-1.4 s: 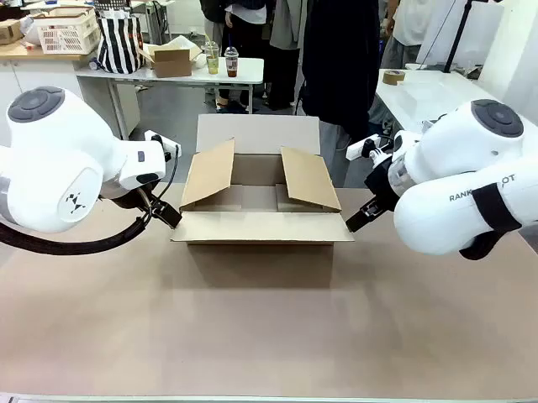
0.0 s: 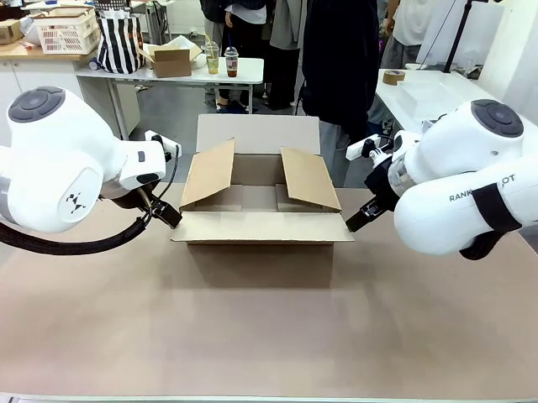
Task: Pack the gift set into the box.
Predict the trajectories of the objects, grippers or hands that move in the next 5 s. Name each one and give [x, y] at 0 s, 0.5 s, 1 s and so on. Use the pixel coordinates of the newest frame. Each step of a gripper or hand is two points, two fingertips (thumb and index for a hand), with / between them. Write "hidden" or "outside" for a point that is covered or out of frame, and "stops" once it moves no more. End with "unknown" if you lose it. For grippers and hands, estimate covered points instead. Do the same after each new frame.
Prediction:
small white box: hidden hidden hidden hidden hidden hidden hidden [454, 113] [436, 72] [421, 58] [418, 78]
hand on the left: outside outside outside [368, 146]/[356, 151] [385, 127]/[373, 133] [402, 108]/[391, 115] [433, 109]/[426, 117] [455, 113]/[454, 114] [440, 65]/[446, 66] [422, 57]/[426, 63] [425, 77]/[430, 83]
hand on the right: outside outside outside outside outside [401, 77]/[403, 74] outside outside outside [408, 50]/[414, 46] outside
robot's left gripper: [176, 226]/[147, 207] [175, 224]/[146, 205] [127, 185]/[95, 157] [126, 186]/[96, 157] [78, 108]/[82, 101] [72, 93]/[80, 97] [68, 94]/[75, 96] [69, 95]/[76, 97] [149, 97]/[113, 90] [174, 146]/[133, 128] [182, 140]/[141, 127]
robot's right gripper: [375, 208]/[348, 227] [377, 206]/[350, 225] [432, 158]/[398, 178] [429, 152]/[400, 170] [456, 112]/[476, 87] [459, 112]/[491, 75] [465, 113]/[495, 79] stops

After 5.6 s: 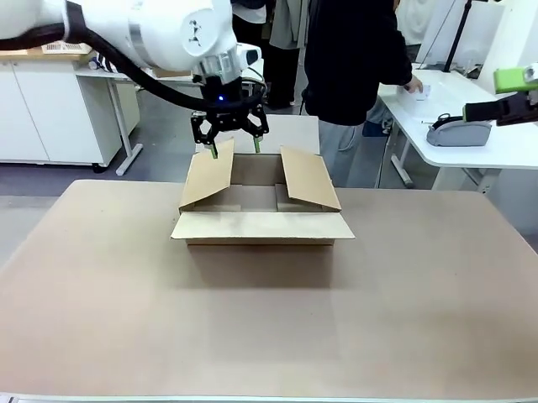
small white box: [418, 92] [418, 92] [418, 92] [418, 92] [418, 92] hidden hidden hidden hidden [408, 96] [408, 96]
hand on the left: [416, 86]/[421, 92] [437, 83]/[436, 92] [440, 107]/[436, 114] [441, 103]/[440, 107] [448, 81]/[451, 83] [443, 92]/[447, 96] [440, 96]/[444, 102] outside outside outside [460, 79]/[454, 84]
robot's left gripper: [257, 151]/[218, 156] [248, 154]/[212, 153] [237, 173]/[202, 168] [221, 167]/[185, 160] [204, 153]/[166, 145] [182, 152]/[141, 149] [171, 152]/[131, 156] [166, 155]/[131, 165] [151, 165]/[118, 179] [154, 161]/[121, 174] [154, 161]/[121, 174]
robot's right gripper: [464, 115]/[493, 81] [464, 115]/[493, 81] [464, 115]/[493, 81] [464, 114]/[493, 81] [464, 114]/[493, 81] [464, 114]/[493, 80] [464, 114]/[493, 80] [464, 114]/[493, 80] [464, 114]/[493, 80] [449, 118]/[468, 88] [308, 143]/[278, 139]

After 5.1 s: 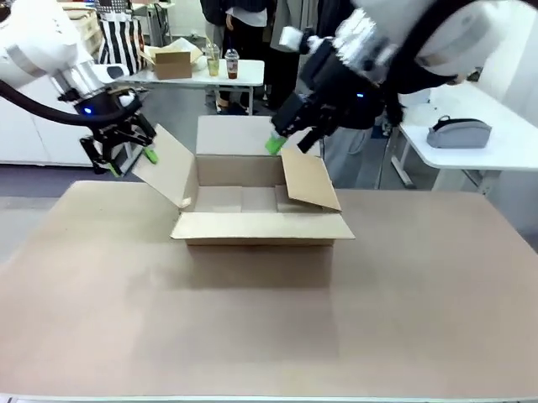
translucent plastic basket: [417, 104] [417, 104] [417, 104] hidden [417, 104] hidden hidden [414, 103] [411, 102] [404, 101] [402, 99]
gray zippered pouch: [458, 133] [458, 133] [458, 133] [458, 133] hidden hidden hidden [415, 97] [415, 97] hidden [398, 97]
hand on the left: [460, 79]/[454, 84] [448, 94]/[446, 102] outside [463, 123]/[459, 133] outside outside outside outside outside outside outside
robot's right gripper: [302, 150]/[271, 149] [307, 149]/[277, 147] [332, 152]/[295, 154] [293, 167]/[257, 179] [301, 165]/[267, 178] [321, 163]/[288, 177] [353, 146]/[317, 161] [369, 149]/[330, 156] [373, 165]/[336, 162] [383, 170]/[351, 159] [394, 179]/[365, 166]

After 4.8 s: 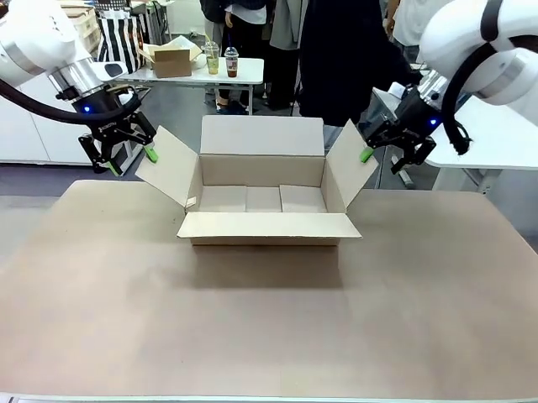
translucent plastic basket: [401, 101] [404, 96] [406, 92] [382, 92] [350, 91] [317, 87] [284, 98] [269, 152] [266, 190] [265, 196] [265, 196]
gray zippered pouch: [398, 97] hidden hidden [370, 88] [347, 85] [309, 79] [275, 88] [259, 139] [256, 181] [256, 189] [256, 189]
small white box: hidden hidden [402, 81] [392, 84] [372, 83] [347, 81] [325, 92] [315, 144] [310, 185] [308, 193] [308, 193]
hand on the left: outside outside [411, 88]/[409, 97] [377, 89]/[373, 100] [329, 84]/[324, 95] [277, 74]/[272, 85] [230, 80]/[222, 88] [212, 134]/[202, 141] [211, 177]/[202, 187] [218, 166]/[210, 178] [245, 91]/[240, 107]
hand on the right: outside outside [394, 71]/[403, 72] [391, 72]/[402, 74] [377, 72]/[388, 76] [357, 70]/[366, 78] [340, 81]/[348, 90] [329, 133]/[338, 142] [321, 177]/[330, 184] [320, 170]/[328, 176] [323, 115]/[331, 119]
robot's right gripper: [392, 173]/[362, 160] [389, 190]/[362, 176] stops

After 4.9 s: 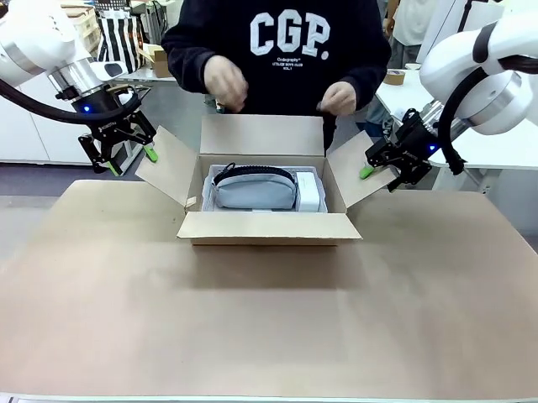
hand on the left: [245, 91]/[240, 107] outside outside outside outside [151, 160]/[157, 174] [183, 155]/[183, 171] [202, 152]/[202, 167] [210, 152]/[205, 165] [218, 161]/[199, 171] [241, 200]/[231, 212]
hand on the right: [321, 107]/[330, 111] [330, 149]/[335, 153] outside outside outside [372, 154]/[371, 162] [342, 156]/[344, 168] [327, 155]/[326, 171] [319, 154]/[324, 170] [290, 157]/[300, 171] [275, 156]/[281, 169]
robot's left gripper: [154, 161]/[121, 174] [154, 161]/[121, 174] [154, 161]/[121, 174] [154, 161]/[121, 174] [144, 137]/[112, 153] [36, 54]/[41, 100] [27, 77]/[41, 122] [19, 64]/[36, 111] stops
robot's right gripper: [388, 191]/[362, 176] [388, 191]/[362, 176] [388, 191]/[362, 176] [388, 191]/[362, 176] [391, 177]/[367, 160] [508, 176]/[528, 131] [532, 176]/outside stops

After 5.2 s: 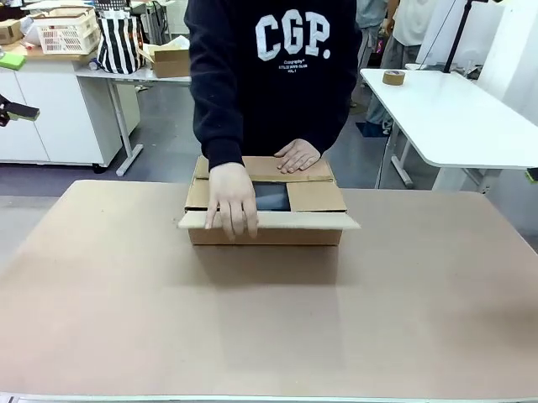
brown cardboard box: [266, 201] [266, 201] [266, 208] [270, 214] [275, 221] [277, 229] stops
hand on the left: [255, 222]/[253, 237] [250, 184]/[242, 202] [248, 184]/[231, 198] [250, 173]/[229, 186] [257, 158]/[240, 172] [258, 161]/[249, 175] stops
hand on the right: [276, 154]/[279, 168] [277, 157]/[279, 165] [291, 165]/[302, 171] [292, 164]/[304, 173] [282, 157]/[288, 171] [290, 163]/[291, 174] stops
robot's left gripper: [20, 65]/[36, 113] [20, 65]/[36, 113] [20, 65]/[36, 113] [20, 65]/[36, 113] [20, 65]/[36, 113] [20, 65]/[36, 113] [20, 65]/[36, 113] [20, 65]/[36, 113] [53, 74]/[64, 107] [171, 110]/[165, 98] [185, 129]/[181, 114]
robot's right gripper: [531, 176]/outside [531, 176]/outside [531, 176]/outside [531, 176]/outside [531, 176]/outside [531, 176]/outside [531, 176]/outside [531, 176]/outside [504, 165]/[532, 125] [393, 123]/[389, 129] [378, 134]/[363, 153]

